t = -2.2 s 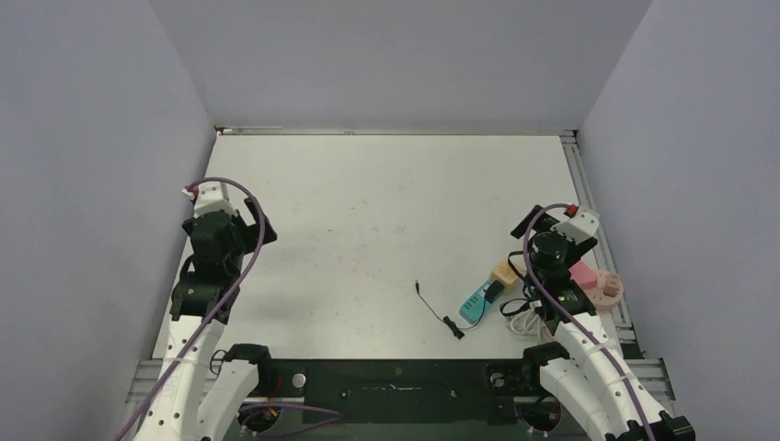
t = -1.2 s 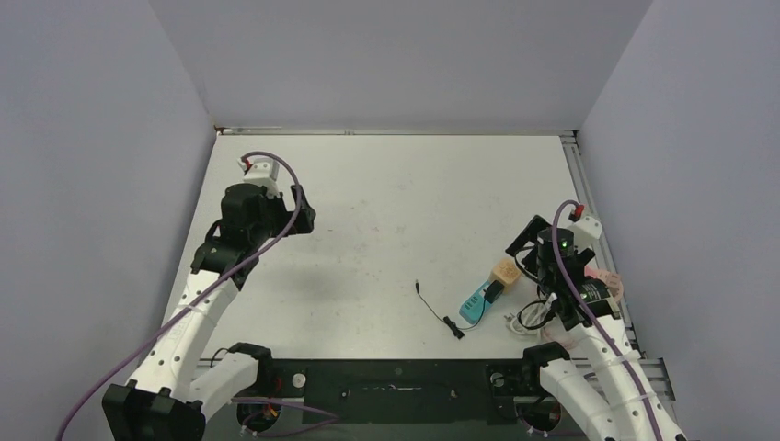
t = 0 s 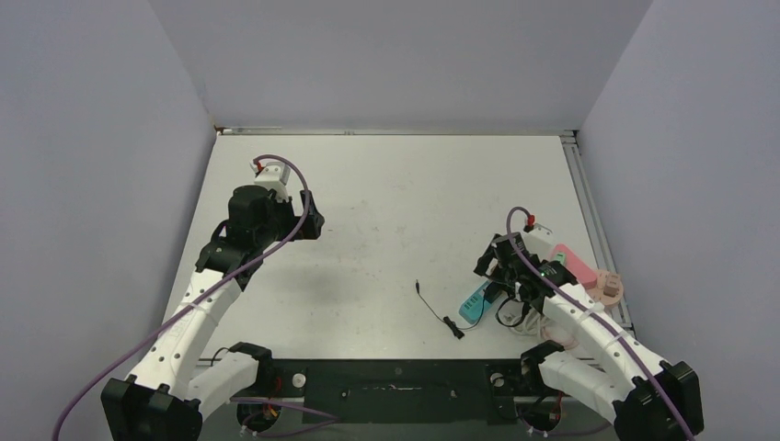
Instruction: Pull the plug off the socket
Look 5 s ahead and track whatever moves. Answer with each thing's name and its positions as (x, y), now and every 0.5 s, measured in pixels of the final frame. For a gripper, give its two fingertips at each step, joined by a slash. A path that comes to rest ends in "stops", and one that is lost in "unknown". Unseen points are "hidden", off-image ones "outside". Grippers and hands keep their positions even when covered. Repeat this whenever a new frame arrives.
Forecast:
blue power strip: (485, 296) (485, 296) (467, 297) (424, 301) (392, 305) (392, 305) (392, 305) (394, 300) (400, 293) stops
tan cube adapter: (506, 273) hidden hidden hidden hidden (383, 273) hidden hidden hidden (411, 262) (412, 262)
black plug with thin cord: (494, 291) (494, 291) (475, 291) (430, 294) (395, 296) (395, 296) hidden hidden (407, 286) (412, 286) (413, 285)
pink triangular socket with green plug: (570, 269) (570, 269) (569, 268) (520, 249) (472, 232) stops
round pink socket with beige plug: (603, 289) (603, 289) (601, 291) (551, 274) (503, 252) (500, 246) stops
bundled white power cord: (527, 319) (527, 319) (517, 310) (474, 287) (437, 271) (436, 272) (436, 272) (436, 272) hidden (440, 275) (440, 275)
coiled pink cord: (561, 329) (561, 329) (553, 320) (508, 298) (468, 279) stops
robot's left gripper: (290, 218)/(323, 218) (290, 218)/(323, 218) (290, 218)/(324, 219) (292, 220)/(325, 220) (290, 219)/(324, 219) (290, 219)/(323, 219) (290, 220)/(323, 219) (295, 222)/(327, 221) (338, 246)/(365, 246) (370, 277)/(389, 274) (386, 299)/(402, 295)
robot's right gripper: (483, 268)/(512, 285) (488, 269)/(516, 284) (478, 269)/(499, 276) (405, 277)/(425, 269) (370, 285)/(393, 269) (366, 272)/(398, 257) (371, 281)/(395, 269) (376, 275)/(395, 268) (396, 264)/(416, 263) (404, 262)/(423, 263) (405, 261)/(424, 263)

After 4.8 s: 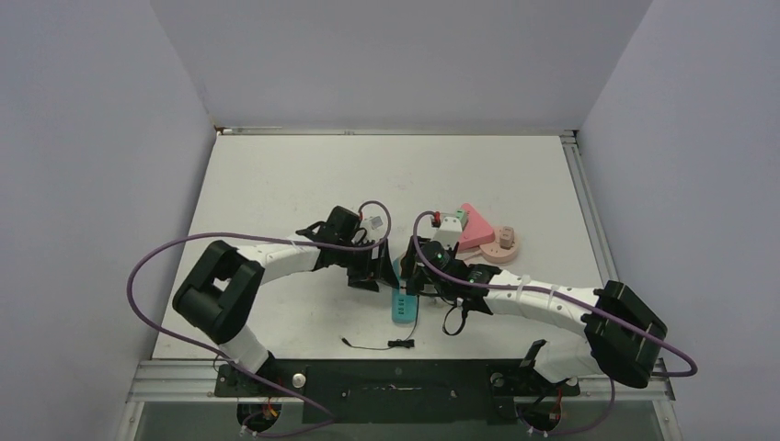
robot's left gripper: (382, 289)/(399, 286) (394, 304)/(404, 300) (398, 303)/(403, 301) (398, 303)/(403, 301) (398, 302)/(403, 300) (398, 303)/(404, 301) (398, 302)/(403, 300) (397, 302)/(402, 300) (397, 302)/(402, 300) (397, 302)/(402, 300) (371, 277)/(391, 270)
robot's right gripper: (405, 261)/(424, 263) (406, 261)/(425, 263) (407, 262)/(426, 265) (408, 261)/(426, 264) (410, 259)/(428, 264) (410, 262)/(429, 266) (409, 262)/(428, 264) (408, 261)/(428, 264) (409, 260)/(428, 262) (414, 255)/(433, 258) (418, 250)/(438, 253)

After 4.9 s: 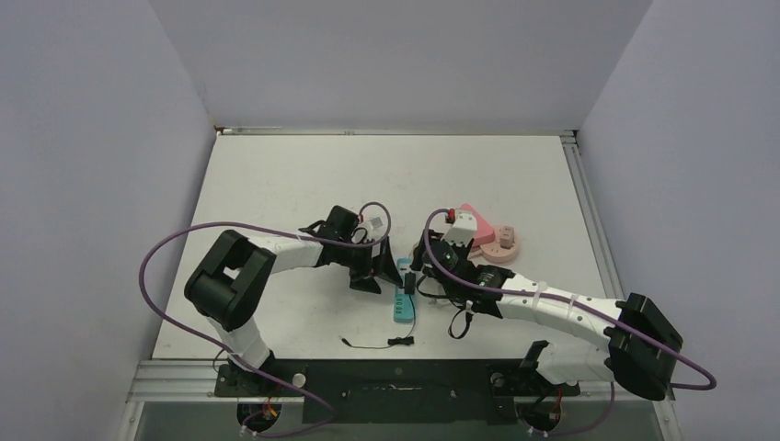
tan cube adapter: hidden (403, 239) hidden (321, 251) stops
robot's left gripper: (383, 291)/(402, 284) (319, 224)/(341, 215) (257, 207)/(287, 196) (257, 208)/(288, 199) (259, 209)/(289, 200) (262, 209)/(292, 200) (292, 214)/(322, 211) (300, 219)/(330, 217) (304, 221)/(334, 220) (306, 223)/(338, 224) (328, 236)/(356, 238)
robot's right gripper: (418, 251)/(437, 254) (393, 238)/(413, 238) (342, 250)/(361, 246) (314, 251)/(331, 247) (305, 253)/(333, 247) (315, 244)/(345, 237) (368, 244)/(401, 240) (384, 273)/(417, 272) (391, 276)/(414, 275) (402, 279)/(410, 279) (404, 281)/(412, 281)

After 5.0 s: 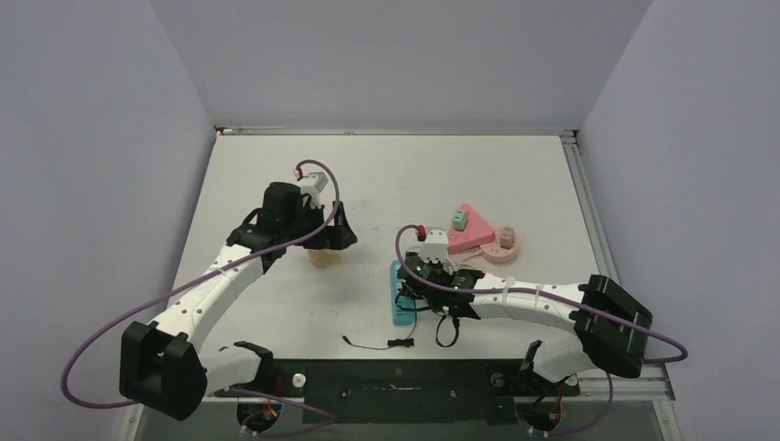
blue power strip: (402, 292) (399, 291) (394, 284) stops
robot's left gripper: (328, 237)/(357, 239) (362, 263)/(385, 264) (372, 276)/(392, 273) (381, 277)/(391, 274) stops

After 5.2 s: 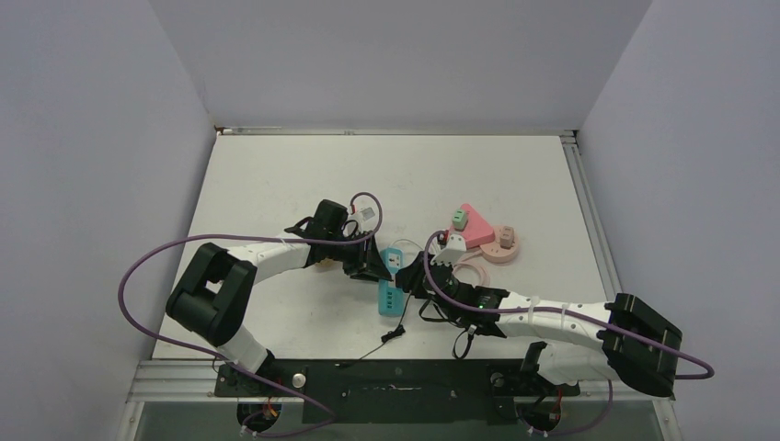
black plug with thin cord: (405, 280) (410, 278) (411, 278) (400, 264) (361, 211) (343, 199) (345, 227) (349, 234) stops
robot's left gripper: (385, 279)/(390, 278) (383, 282)/(388, 280) (377, 288)/(390, 283) (358, 259)/(382, 260) (290, 185)/(319, 180) (257, 194)/(288, 184) (259, 197)/(290, 187) (264, 199)/(294, 190) (267, 201)/(297, 191) stops
robot's right gripper: (401, 271)/(409, 272) (407, 268)/(414, 269) (409, 268)/(416, 268) (400, 265)/(407, 264) (355, 193)/(364, 192) (335, 188)/(343, 186) (335, 225)/(342, 224) (342, 229)/(349, 229) (332, 230)/(355, 228) (356, 221)/(385, 217) (428, 241)/(455, 242)

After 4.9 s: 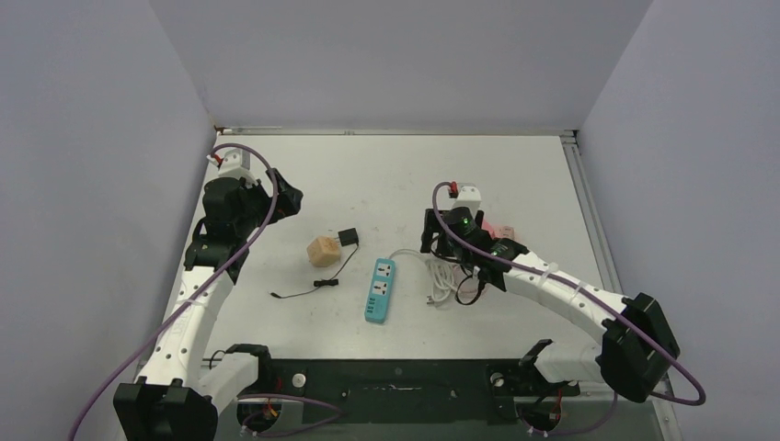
blue power strip: (380, 290) (380, 290) (380, 290) (375, 292) (367, 294) (365, 294) (338, 292) (311, 292) (303, 295) stops
tan cube adapter: (323, 251) (323, 251) (323, 251) (323, 251) (323, 251) (323, 251) (323, 251) (314, 243) stops
bundled white power cord: (440, 275) (440, 275) (437, 276) (428, 279) (422, 281) (416, 284) (392, 295) (357, 284) stops
coiled pink cord: (467, 277) (467, 277) (465, 278) (461, 284) hidden (452, 289) stops
robot's left gripper: (271, 201)/(301, 192) (274, 202)/(304, 194) (275, 203)/(305, 194) (282, 205)/(310, 198) (285, 207)/(314, 200) stops
robot's right gripper: (423, 236)/(450, 237) (437, 263)/(457, 263) (436, 269)/(438, 269) (421, 276)/(422, 276) (425, 267)/(427, 266) (412, 281)/(413, 280) (385, 288)/(387, 287) (348, 276)/(350, 276) (354, 261)/(387, 253) (430, 231)/(464, 236) (433, 221)/(464, 226)

